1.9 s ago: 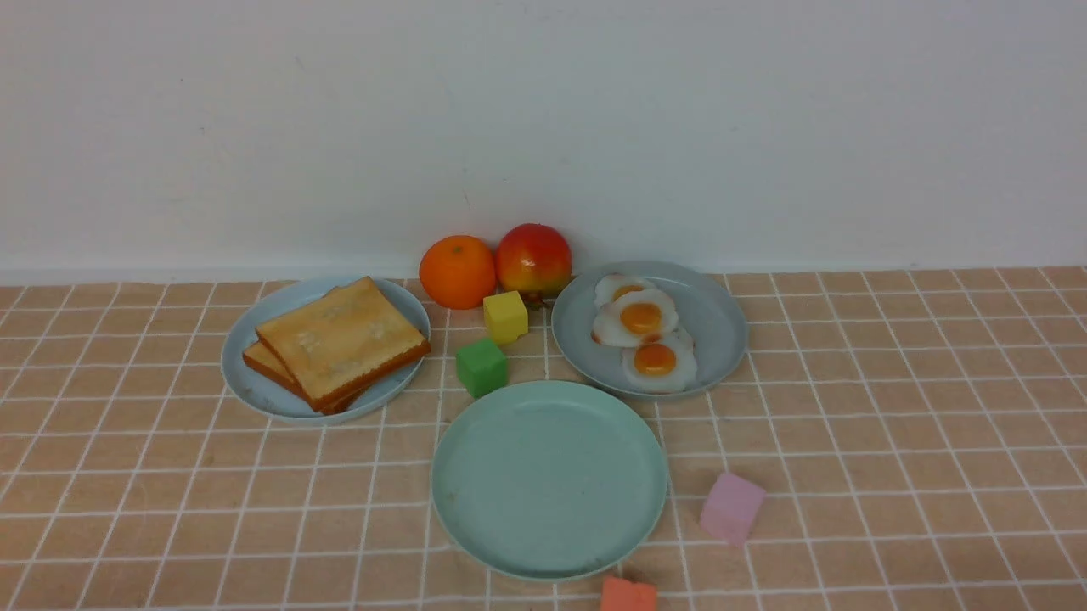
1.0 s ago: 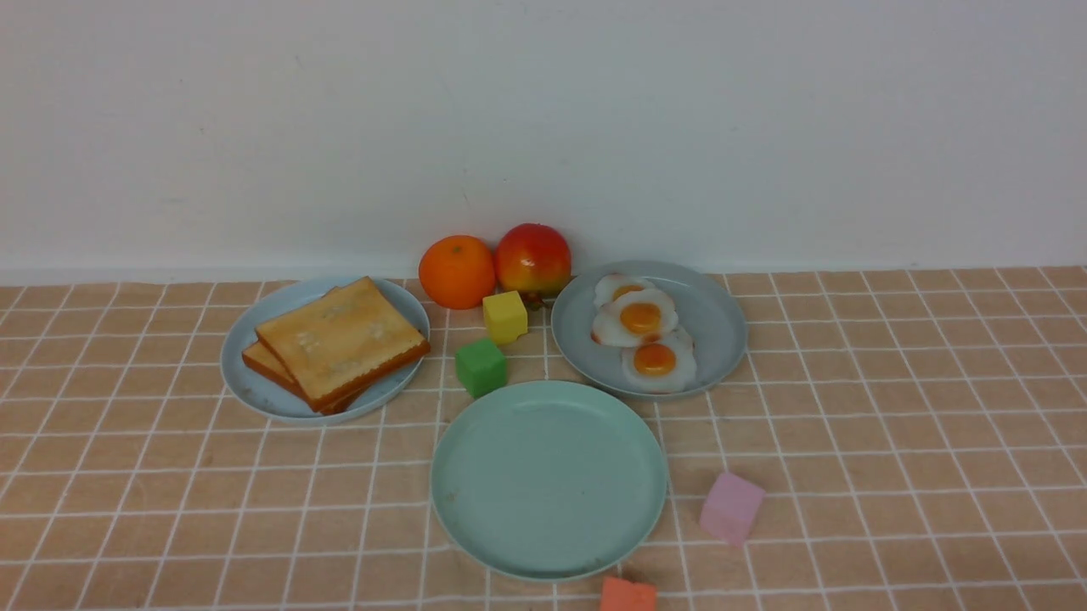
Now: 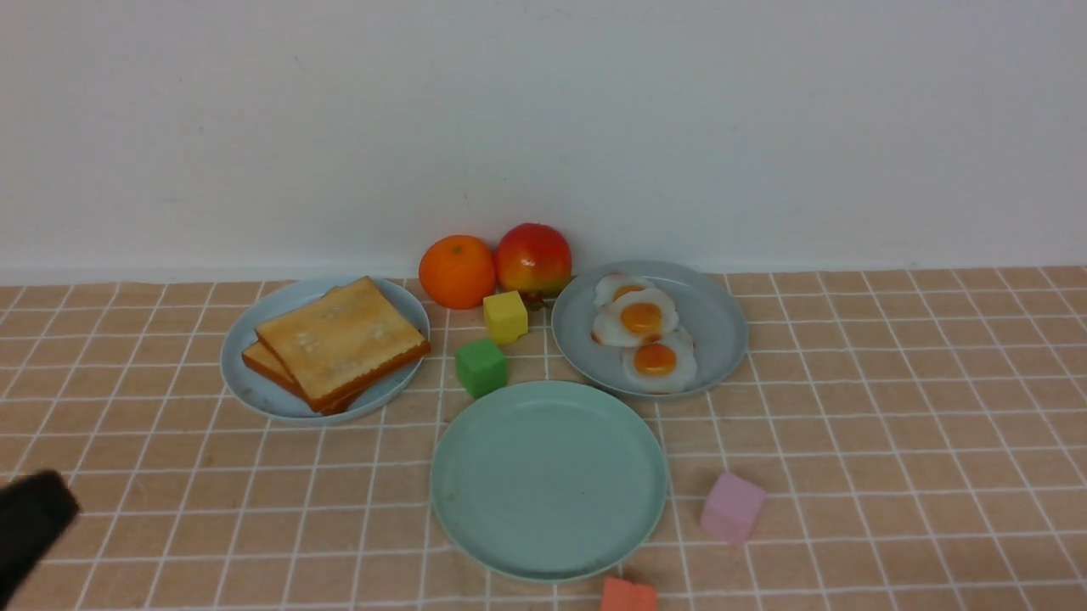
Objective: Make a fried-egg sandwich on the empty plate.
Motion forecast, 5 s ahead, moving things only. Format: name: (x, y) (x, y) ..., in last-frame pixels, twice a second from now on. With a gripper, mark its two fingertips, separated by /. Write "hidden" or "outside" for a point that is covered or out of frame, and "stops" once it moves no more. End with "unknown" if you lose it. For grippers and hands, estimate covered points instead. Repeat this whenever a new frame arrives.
toast slice: (343, 341) (343, 341) (343, 341) (343, 341) (343, 341) (343, 341) (336, 315) (519, 415) (555, 470) stops
robot's left gripper: (37, 486)/(37, 486) (243, 556)/(243, 556) (321, 381)/(321, 381) (363, 348)/(363, 349) (345, 331)/(387, 371) (346, 360)/(372, 389) (343, 327)/(360, 343) (560, 439)/(573, 464) (558, 499)/(569, 525) (518, 390)/(584, 465) (205, 432)/(205, 432)
robot's right gripper: outside outside outside outside outside outside outside outside outside (1080, 459)/outside (777, 358)/(809, 363)

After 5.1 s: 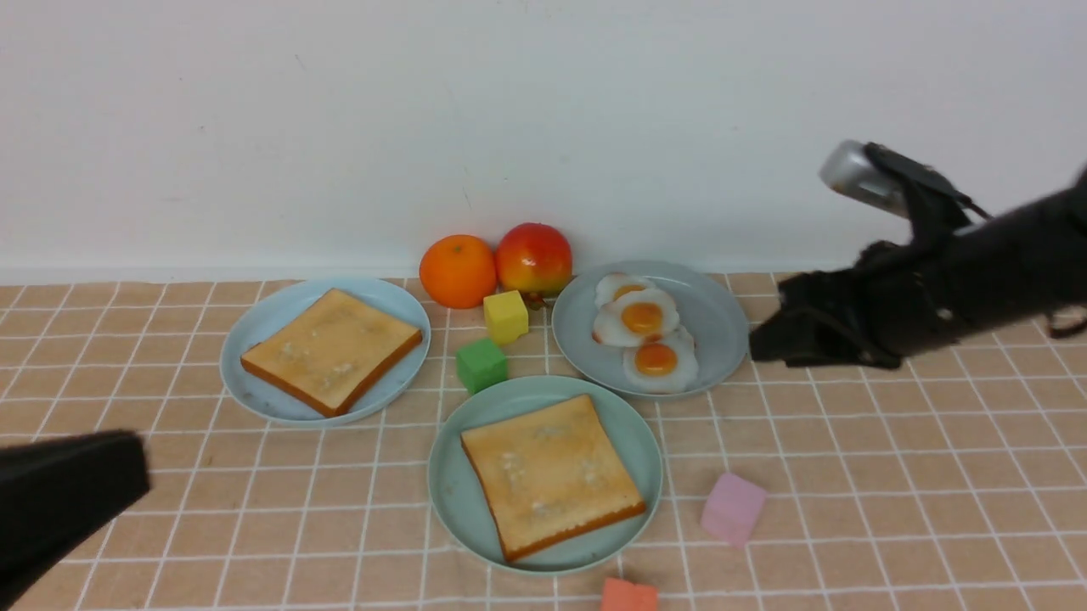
fried egg: (635, 317) (635, 317) (635, 317) (636, 310) (637, 292) (588, 364) (542, 444) (539, 472) stops
robot's left gripper: (148, 447)/(148, 447) (106, 453)/(106, 453) (121, 456)/(121, 456) (124, 454)/(124, 454) (118, 477)/(118, 477) (101, 516)/(103, 516) (96, 519)/(99, 521) (93, 522)/(98, 524) (283, 604)/(283, 604) (361, 395)/(361, 395) (319, 357)/(356, 382)
robot's right gripper: (754, 349)/(785, 355) (673, 272)/(711, 283) (639, 287)/(679, 306) (642, 290)/(669, 304) (644, 272)/(651, 277) (628, 297)/(636, 299) (545, 386)/(552, 389) (560, 417)/(604, 432) (807, 396)/(824, 393) outside outside

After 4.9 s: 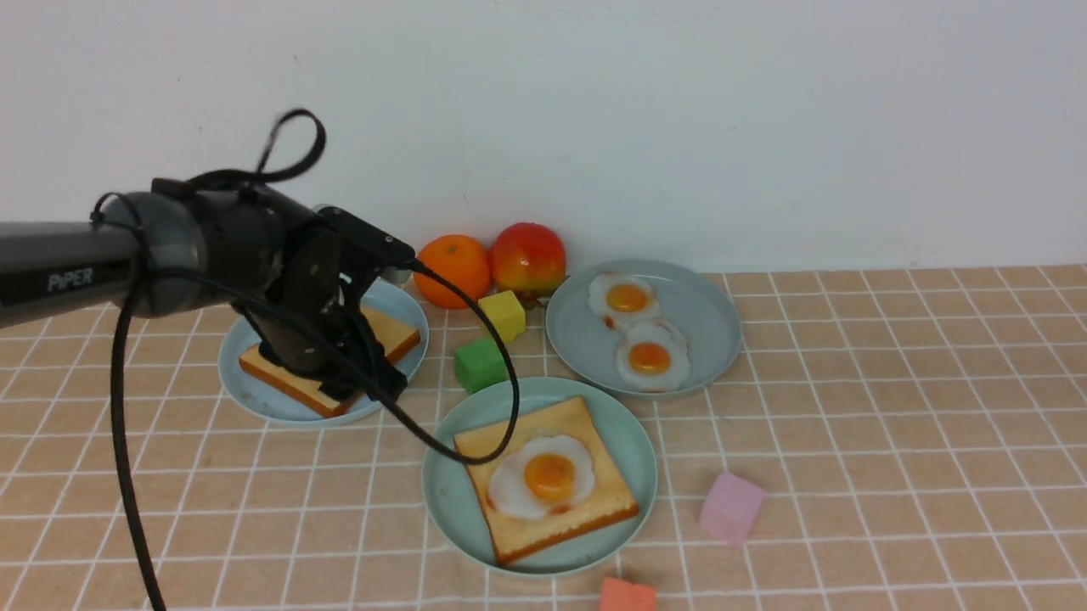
toast slice: (331, 351) (331, 351) (400, 381) (468, 410) (537, 440) (537, 462) (537, 474) stops
robot's left gripper: (324, 370)/(354, 388) (326, 370)/(362, 395) (341, 380)/(346, 383) (506, 409)/(510, 415) (523, 485)/(526, 491) (525, 511)/(528, 517) (521, 496)/(544, 538) (522, 362)/(536, 374) (143, 551)/(143, 551) outside outside

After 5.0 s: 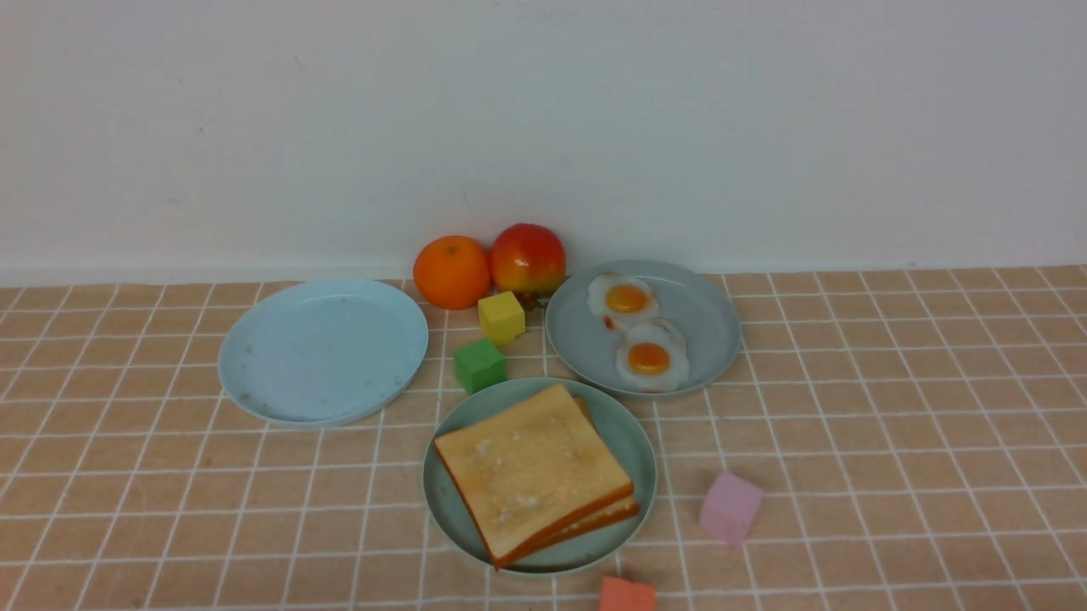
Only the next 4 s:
robot's left gripper: outside outside outside outside (59, 586)/(59, 586) outside stops

